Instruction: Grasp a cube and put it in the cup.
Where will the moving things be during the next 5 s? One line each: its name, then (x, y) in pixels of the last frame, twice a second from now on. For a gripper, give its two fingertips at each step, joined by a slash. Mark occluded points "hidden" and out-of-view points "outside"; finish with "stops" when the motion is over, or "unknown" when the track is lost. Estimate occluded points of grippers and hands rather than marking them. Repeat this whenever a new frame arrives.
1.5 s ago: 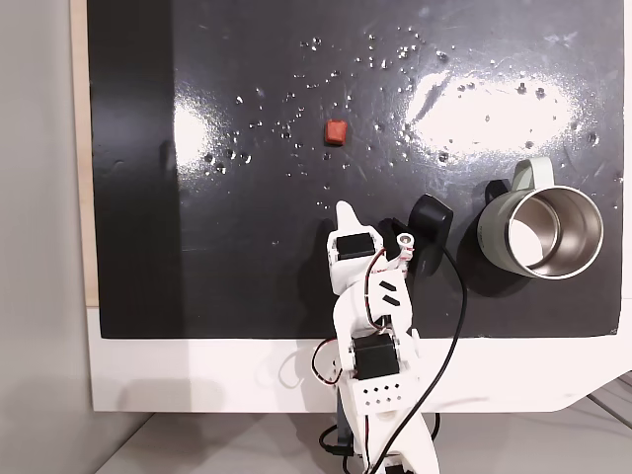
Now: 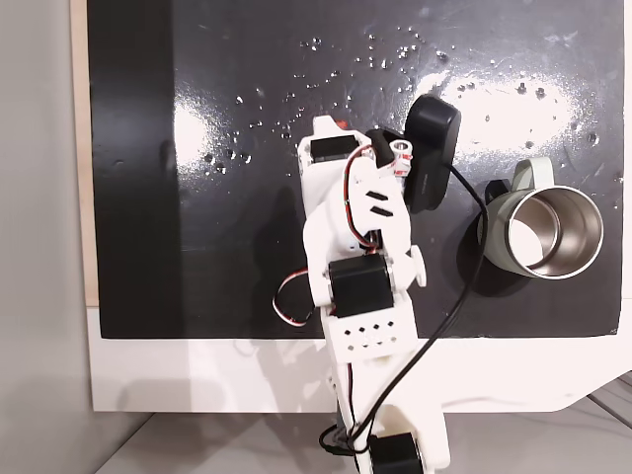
gripper: (320, 123)/(320, 123) (308, 124)/(308, 124) (323, 134)/(323, 134) (345, 121)/(345, 121) (344, 119)/(344, 119) (342, 125)/(348, 89) (339, 136)/(347, 91) (331, 145)/(337, 100) (333, 154)/(338, 110) (334, 158)/(338, 122) (334, 159)/(336, 143)

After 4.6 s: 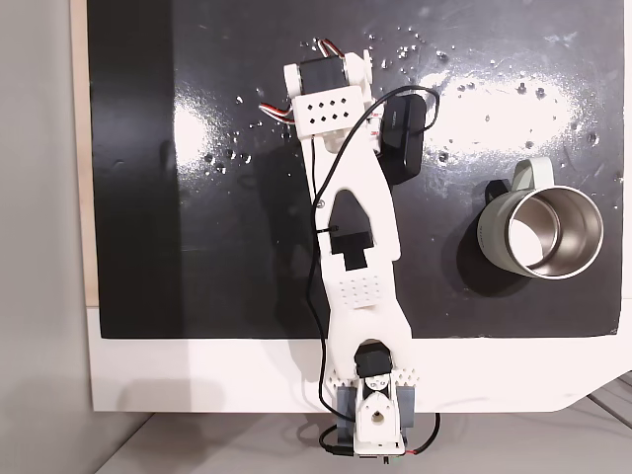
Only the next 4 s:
small red cube: hidden hidden hidden hidden hidden (544, 119) (580, 196) (564, 238) (530, 238)
gripper: (334, 158)/(338, 126) (334, 159)/(336, 144) (331, 143)/(333, 127) (349, 111)/(352, 90) (423, 107)/(432, 85) (544, 132)/(560, 112) (587, 207)/(603, 190) (553, 255)/(566, 239) (543, 265)/(569, 229)

